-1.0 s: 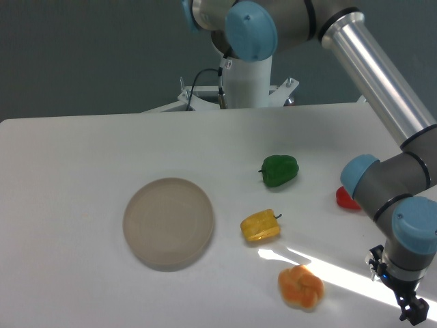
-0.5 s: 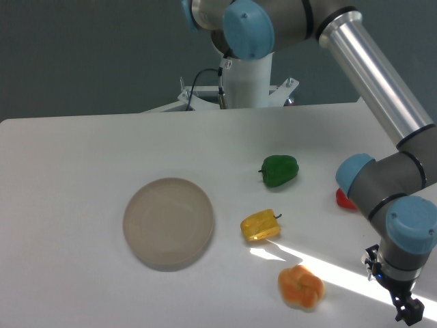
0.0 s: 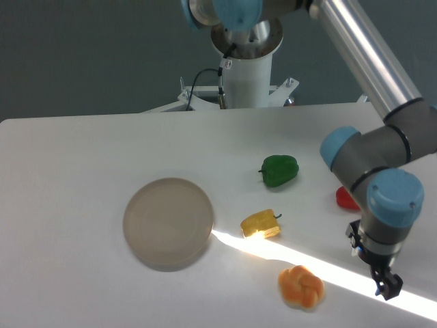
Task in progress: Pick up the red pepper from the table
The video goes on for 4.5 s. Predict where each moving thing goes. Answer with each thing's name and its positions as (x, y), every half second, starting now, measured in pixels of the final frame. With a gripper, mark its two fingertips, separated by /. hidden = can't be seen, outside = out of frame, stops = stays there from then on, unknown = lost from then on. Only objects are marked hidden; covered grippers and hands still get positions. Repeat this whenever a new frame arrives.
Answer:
red pepper: (354, 196) (354, 196) (354, 196) (354, 196) (354, 196) (354, 196) (354, 196) (354, 199) (354, 205) (346, 217)
gripper: (379, 292)/(357, 255) (383, 259)/(367, 222) (415, 217)/(405, 181) (394, 207)/(388, 174) (375, 206)/(371, 174) (370, 207)/(366, 176) (366, 209)/(362, 178) (358, 212)/(356, 185) (360, 210)/(358, 188) (350, 230)/(347, 207)

